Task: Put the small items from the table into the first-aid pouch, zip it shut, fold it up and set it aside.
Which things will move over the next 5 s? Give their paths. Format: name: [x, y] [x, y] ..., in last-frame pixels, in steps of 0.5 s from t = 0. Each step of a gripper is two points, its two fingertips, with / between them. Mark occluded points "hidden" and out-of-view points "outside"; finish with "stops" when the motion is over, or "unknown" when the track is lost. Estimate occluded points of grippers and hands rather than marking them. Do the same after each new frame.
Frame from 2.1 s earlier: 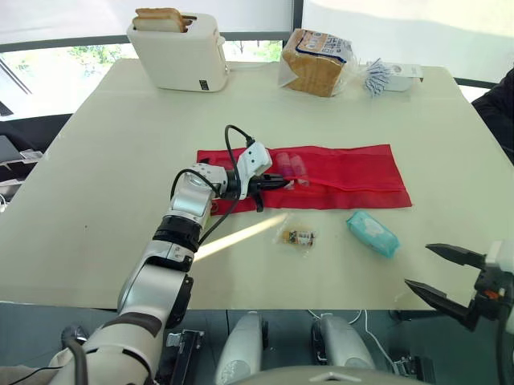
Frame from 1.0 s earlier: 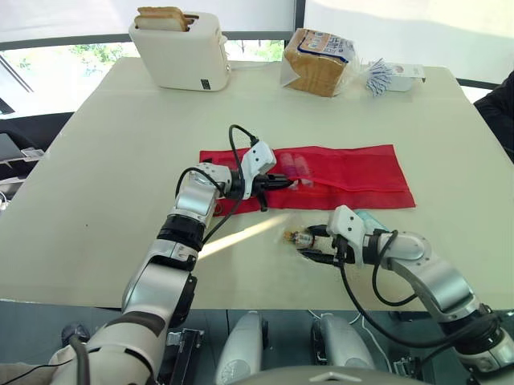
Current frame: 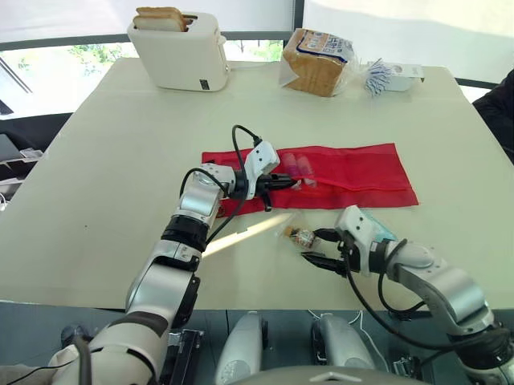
red first-aid pouch: [307, 179] [307, 179] [307, 179] [307, 179] [302, 181] [301, 181] [300, 181] [300, 180] [289, 181] [268, 184] [265, 184]
small bottle in clear bag: [299, 235] [300, 235] [322, 209] [335, 197] [320, 186] [312, 176] [310, 178] [309, 168] [296, 168] [275, 171] [278, 171]
green ring zipper pull: hidden hidden hidden hidden [201, 229] [201, 229] [199, 230] [199, 229] [190, 229] [173, 229] [176, 223]
left gripper: [297, 180]/[297, 183] [297, 180]/[297, 183] [297, 180]/[297, 183] [298, 180]/[298, 183] [298, 185]/[298, 188] [296, 188]/[296, 190] [294, 186]/[294, 188] [293, 186]/[293, 188] [276, 188]/[276, 191] [249, 191]/[249, 196] [266, 183]/[268, 197]
right gripper: [312, 232]/[300, 253] [305, 234]/[299, 245] [322, 217]/[317, 221] [328, 200]/[324, 203] [316, 187]/[312, 191] [306, 184]/[302, 187] [322, 196]/[318, 199] [345, 190]/[335, 206] [417, 206]/[394, 241] [458, 232]/[431, 266] [450, 227]/[424, 263]

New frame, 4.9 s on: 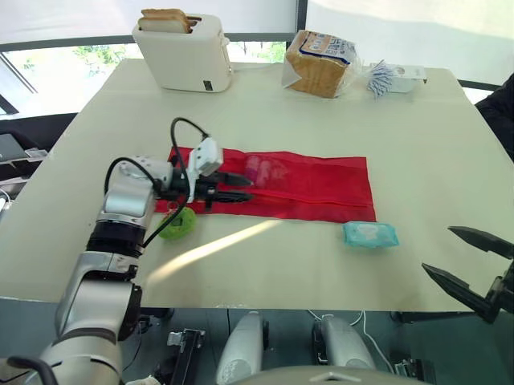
red first-aid pouch: [265, 184] [263, 184] [263, 184] [264, 184] [266, 184] [269, 185] [271, 187] [273, 188] [277, 192] [280, 198] [283, 203]
light blue wipes packet: [370, 234] [369, 233] [369, 233] [370, 234] [371, 234] [368, 234] [357, 218] [356, 207] [360, 194] [360, 190] [359, 189]
green ring zipper pull: [176, 223] [174, 225] [175, 224] [176, 224] [177, 224] [177, 224] [177, 225] [178, 225] [181, 232] [181, 246] [182, 257]
left gripper: [253, 182]/[254, 197] [320, 186]/[323, 200] [327, 192]/[328, 198] [332, 193]/[332, 196] [335, 192]/[335, 195] [338, 193]/[338, 195] [341, 193]/[341, 195] [346, 191]/[346, 194] [348, 192]/[348, 195] [343, 195]/[346, 205] [325, 198]/[330, 218]
right gripper: [447, 228]/[422, 263] [462, 226]/[435, 263] [460, 225]/[432, 262] [426, 220]/[405, 256] [389, 220]/[378, 250] [381, 230]/[371, 248] [369, 222]/[360, 231] [362, 209]/[355, 216] [357, 197]/[352, 202] [373, 199]/[355, 209] [388, 203]/[361, 217]

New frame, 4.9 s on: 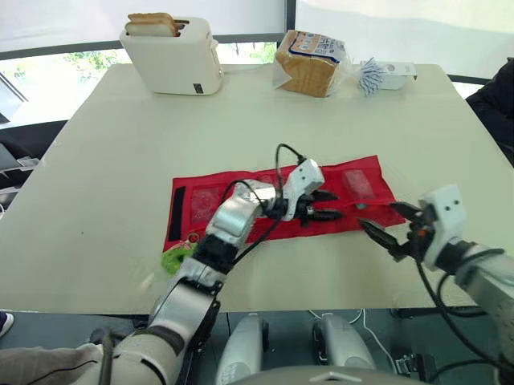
red first-aid pouch: [283, 203] [286, 202] [284, 202] [333, 201] [376, 200] [385, 202] [390, 204] [395, 202] [396, 201] [395, 199] [374, 198]
small bottle in clear bag: hidden hidden [297, 189] [345, 189] [383, 188] [395, 190] [401, 192] [398, 189] hidden [402, 188] [383, 187]
light blue wipes packet: [359, 188] [361, 189] [359, 188] [405, 188] [443, 187] [453, 193] [457, 195] [456, 192] [457, 191] [458, 191] [439, 189]
green ring zipper pull: [181, 257] [185, 257] [183, 259] [219, 250] [256, 239] [266, 235] [272, 235] [283, 236] [284, 237] [285, 238] [335, 230]
left gripper: [338, 197]/[343, 215] [272, 199]/[277, 230] [237, 199]/[241, 238] [258, 181]/[266, 216] [256, 173]/[270, 199] [262, 190]/[265, 197] [291, 188]/[289, 193] [297, 191]/[296, 194] [296, 192]/[295, 195] [294, 189]/[293, 192] [272, 190]/[271, 192]
right gripper: [390, 204]/[358, 219] [382, 201]/[371, 208] [370, 199]/[371, 201] [424, 199]/[425, 202] [490, 197]/[468, 205] [448, 184]/[427, 220] [420, 189]/[401, 231] [376, 196]/[361, 236] [333, 203]/[322, 239] [294, 217]/[288, 236] [337, 218]/[334, 229]

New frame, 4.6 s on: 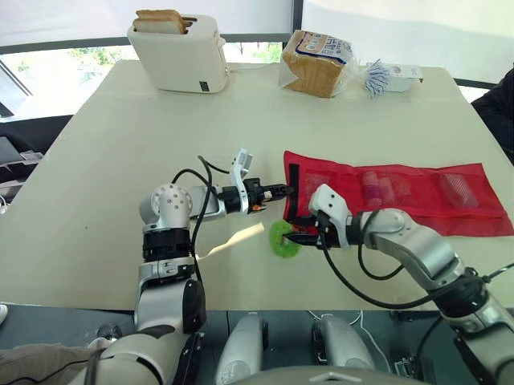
red first-aid pouch: [395, 199] [369, 197] [342, 195] [322, 194] [324, 196] [325, 197] [323, 197] [316, 195] [331, 193] [313, 197] [299, 201]
small bottle in clear bag: [402, 188] [378, 187] [354, 186] [335, 185] [337, 186] [338, 188] [336, 187] [328, 184] [338, 183] hidden hidden
light blue wipes packet: [458, 191] [434, 189] [411, 187] [392, 186] [395, 189] [397, 191] [394, 189] [385, 182] [395, 173] hidden hidden
green ring zipper pull: [285, 238] [347, 228] [410, 219] [460, 213] [466, 221] [470, 228] [469, 231] [458, 222] [469, 207] [388, 185] [323, 194]
left gripper: [294, 188]/[293, 191] [266, 190]/[265, 192] [238, 191]/[238, 194] [218, 188]/[219, 191] [229, 165]/[236, 174] [248, 152]/[260, 171] [297, 176]/[302, 217] [305, 177]/[311, 219] [297, 166]/[309, 205] [268, 159]/[283, 192] [245, 168]/[261, 197]
right gripper: [287, 221]/[282, 235] [350, 217]/[346, 227] [413, 213]/[411, 220] [467, 211]/[463, 214] [483, 213]/[462, 219] [480, 220]/[452, 227] [415, 234]/[412, 237] [414, 202]/[408, 205] [419, 190]/[415, 193] [371, 196]/[368, 200] [340, 210]/[330, 228]

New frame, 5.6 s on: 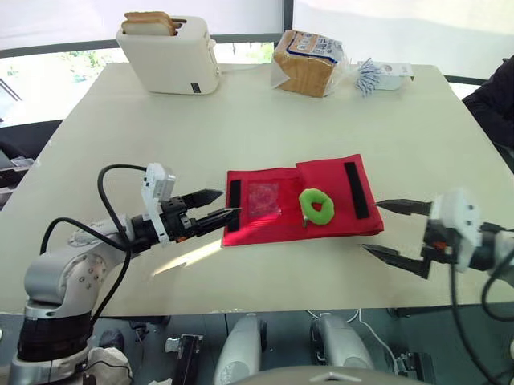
red first-aid pouch: [300, 201] [308, 202] [314, 205] [316, 207] [310, 205] [278, 199] [286, 186] [313, 188] [329, 191] stops
green ring zipper pull: [316, 206] [324, 207] [330, 209] [333, 211] [328, 209] [293, 205] [293, 199] [301, 208] hidden hidden hidden
left gripper: [223, 192]/[240, 209] [240, 223]/[243, 227] [262, 224]/[262, 226] [263, 236]/[263, 238] [256, 235]/[256, 237] [218, 216]/[218, 218] [246, 179]/[246, 181] [303, 191]/[303, 193] [339, 210]/[339, 212] [345, 210]/[347, 214] [341, 208]/[352, 222]
right gripper: [374, 204]/[361, 245] [399, 188]/[386, 242] [403, 194]/[390, 245] [412, 192]/[398, 243] [400, 183]/[385, 232] [333, 165]/[322, 191] [312, 185]/[310, 192] [318, 196]/[317, 200] [347, 198]/[347, 201] [366, 192]/[365, 195] [343, 144]/[341, 146]

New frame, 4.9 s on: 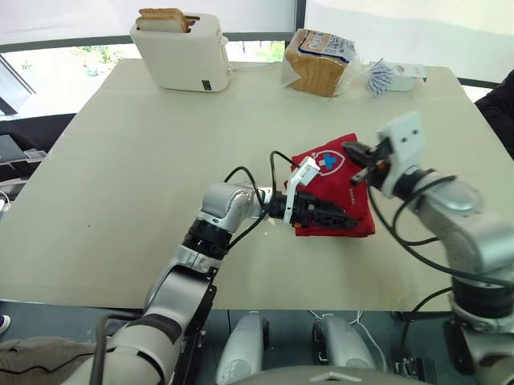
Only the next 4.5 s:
red first-aid pouch: [332, 190] [330, 190] [328, 190] [326, 191] [327, 191] [348, 177] [368, 163] [423, 141] [432, 151] [424, 152]
left gripper: [346, 212]/[357, 224] [319, 195]/[330, 213] [292, 177]/[303, 203] [277, 160]/[289, 189] [248, 172]/[263, 201] [251, 165]/[264, 197] [254, 158]/[266, 194] [271, 138]/[287, 172] [282, 132]/[299, 165] [261, 133]/[284, 153]
right gripper: [343, 143]/[341, 145] [342, 148]/[340, 150] [341, 153]/[338, 156] [343, 153]/[341, 156] [356, 163]/[338, 164] [368, 164]/[357, 166] [381, 165]/[375, 168] [425, 154]/[421, 157] [425, 164]/[420, 167] [422, 150]/[392, 159]

